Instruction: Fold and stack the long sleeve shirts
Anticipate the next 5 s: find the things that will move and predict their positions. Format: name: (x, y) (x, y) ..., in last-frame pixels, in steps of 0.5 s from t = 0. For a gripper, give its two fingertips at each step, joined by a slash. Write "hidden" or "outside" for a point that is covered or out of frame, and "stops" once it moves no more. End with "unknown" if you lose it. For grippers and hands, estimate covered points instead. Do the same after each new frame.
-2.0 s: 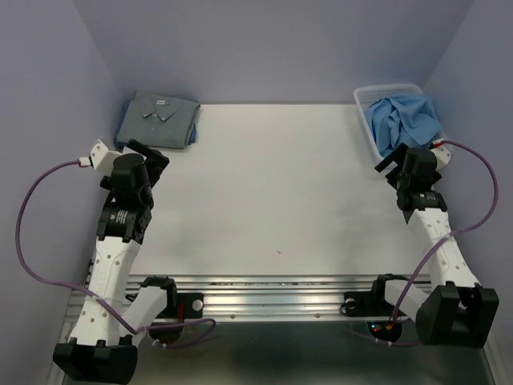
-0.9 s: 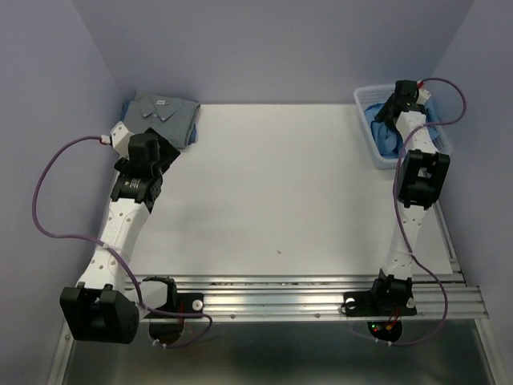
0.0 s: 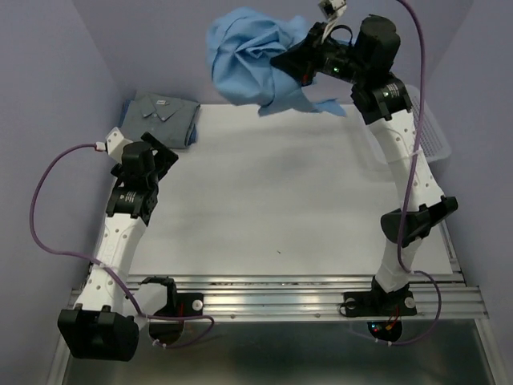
light blue long sleeve shirt: (263, 64) (269, 178) (269, 178) (269, 178) (269, 178) (266, 169) (274, 73) (283, 81) (259, 150) (265, 188) (268, 187)
robot's left gripper: (147, 171)/(167, 149) (141, 186)/(161, 164) (188, 175)/(208, 161) (222, 143)/(241, 137) (230, 152)/(246, 151) (244, 152)/(244, 152) (215, 18)/(215, 18) (172, 20)/(172, 20) (174, 63)/(191, 62) (196, 146)/(220, 139) (217, 214)/(242, 211)
robot's right gripper: (276, 54)/(277, 53) (322, 140)/(348, 142) (319, 167)/(344, 169) (308, 200)/(331, 199) (303, 216)/(326, 215) (314, 206)/(315, 206) (375, 78)/(375, 78) (441, 32)/(441, 32) (425, 71)/(425, 71) (363, 129)/(391, 131) (328, 169)/(353, 173)

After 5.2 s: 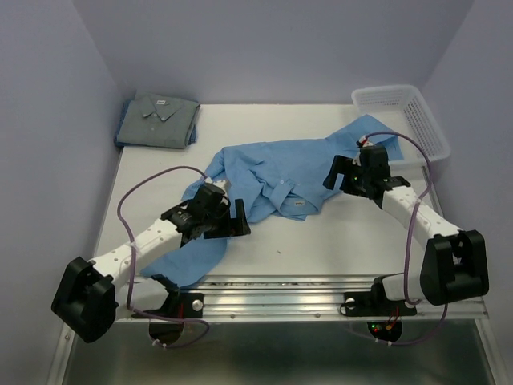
light blue long sleeve shirt: (269, 186) (269, 186) (281, 176) (277, 146) (294, 148) (301, 173) (283, 195) (271, 205) (273, 204) (276, 203) (255, 197)
robot's left gripper: (224, 232)/(248, 229) (227, 229)/(227, 229) (219, 192)/(219, 192) (153, 127)/(153, 127) (91, 123)/(91, 123) (99, 75)/(99, 75) (166, 132)/(190, 120) (177, 125)/(202, 115) (211, 200)/(233, 190) (243, 225)/(265, 218) (296, 247)/(315, 249)
robot's right gripper: (322, 182)/(346, 187) (310, 196)/(330, 203) (308, 189)/(308, 189) (368, 84)/(369, 84) (475, 55)/(475, 54) (445, 44)/(445, 44) (301, 130)/(323, 129) (310, 125)/(333, 125) (287, 199)/(309, 199) (265, 166)/(286, 166) (230, 165)/(245, 159)

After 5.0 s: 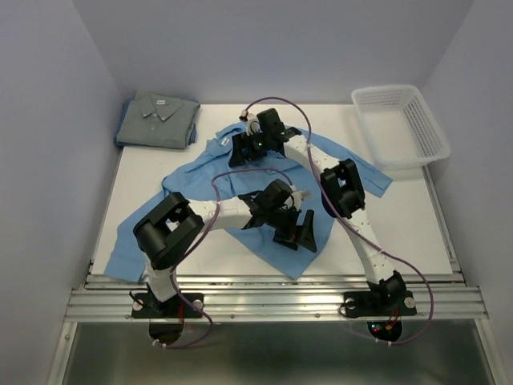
light blue long sleeve shirt: (255, 197) (258, 197) (261, 197) (273, 197) (281, 197) (281, 197) (280, 195) (280, 194) (281, 195) (280, 193) (271, 184)
robot's left gripper: (296, 247)/(315, 249) (265, 191)/(289, 196) (209, 167)/(233, 159) (222, 168)/(244, 162) (228, 162)/(252, 163) (228, 149)/(249, 162) (226, 148)/(246, 161) (156, 134)/(179, 129) (217, 123)/(241, 122) (236, 137)/(258, 138) (202, 143)/(223, 138)
robot's right gripper: (230, 165)/(245, 159) (282, 132)/(304, 131) (279, 209)/(301, 207) (308, 205)/(330, 212) (333, 202)/(354, 214) (333, 203)/(354, 215) (334, 203)/(355, 215) (338, 206)/(360, 219) (340, 212)/(363, 223) (347, 197)/(371, 208) (339, 177)/(361, 187)

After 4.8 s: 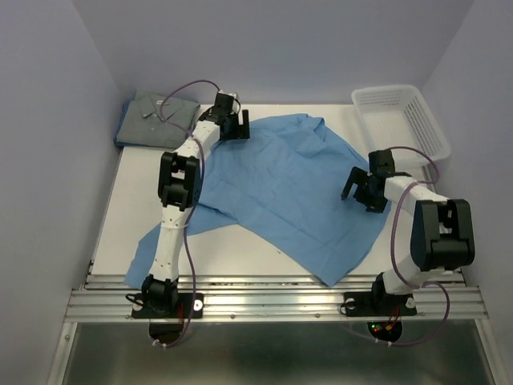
light blue long sleeve shirt: (278, 191) (265, 175) (268, 168) (269, 167) (269, 167) (269, 167) (270, 167) (272, 166) (274, 164) (275, 165) (277, 168)
robot's left gripper: (224, 139)/(246, 137) (190, 145)/(211, 138) (193, 143)/(214, 136) (169, 173)/(193, 157) (165, 248)/(187, 228) (174, 249)/(196, 232) (197, 236)/(197, 236) (209, 235)/(209, 235) (222, 231)/(222, 231) (224, 226)/(224, 226) (224, 225)/(225, 225)
robot's right gripper: (343, 196)/(367, 206) (332, 152)/(353, 160) (326, 149)/(348, 151) (328, 145)/(353, 148) (328, 152)/(352, 158) (328, 153)/(353, 158) (330, 155)/(355, 161) (338, 188)/(363, 197) (344, 217)/(368, 230) (352, 222)/(352, 222) (355, 224)/(355, 224)

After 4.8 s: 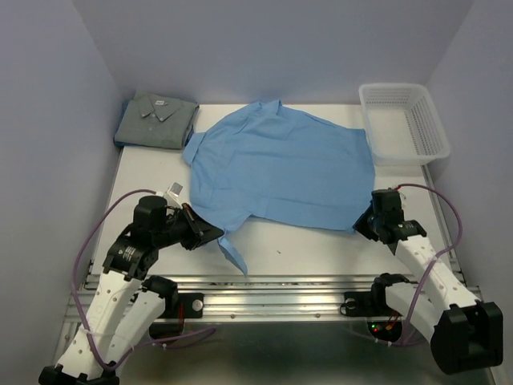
light blue long sleeve shirt: (276, 168) (279, 168) (279, 159) (280, 155) (284, 154) (286, 154) (287, 156) stops
robot's left gripper: (223, 231)/(223, 231) (233, 191)/(233, 191) (244, 138)/(244, 138) (248, 118)/(248, 118) (255, 109)/(255, 109) (261, 115)/(261, 115) (246, 107)/(267, 112) (180, 136)/(205, 136) (189, 157)/(209, 157) (202, 157)/(213, 158) (212, 173)/(212, 173)
robot's right gripper: (355, 224)/(355, 224) (355, 210)/(355, 210) (355, 185)/(355, 185) (353, 177)/(353, 177) (353, 170)/(353, 170) (353, 170)/(353, 170) (340, 156)/(364, 166) (316, 166)/(340, 171) (318, 183)/(342, 187) (322, 182)/(347, 186) (323, 182)/(348, 187)

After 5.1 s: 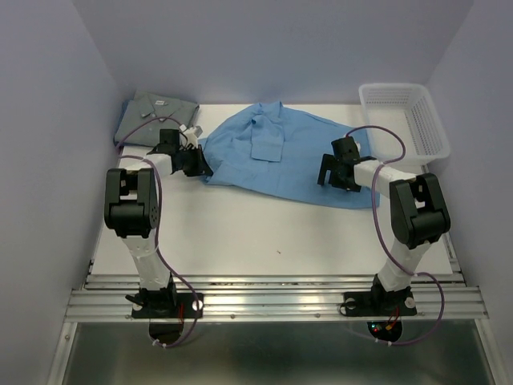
light blue long sleeve shirt: (290, 157) (288, 162) (286, 169) (284, 179) (282, 185) (282, 185) (282, 184) (282, 184) (282, 185) (283, 185) (288, 184)
robot's left gripper: (212, 172)/(212, 172) (204, 173)/(204, 173) (196, 214)/(196, 214) (172, 232)/(193, 215) (178, 184)/(199, 167) (194, 215)/(212, 199) (195, 218)/(213, 202) (194, 217)/(212, 201) (190, 217)/(208, 200) (187, 215)/(205, 198) (191, 211)/(208, 194)
robot's right gripper: (324, 182)/(348, 187) (329, 184)/(353, 190) (330, 194)/(355, 200) (329, 208)/(354, 214) (272, 169)/(295, 167) (257, 183)/(279, 183) (260, 185)/(265, 185) (266, 186)/(266, 186) (303, 176)/(303, 176) (360, 184)/(360, 184) (384, 169)/(384, 169)

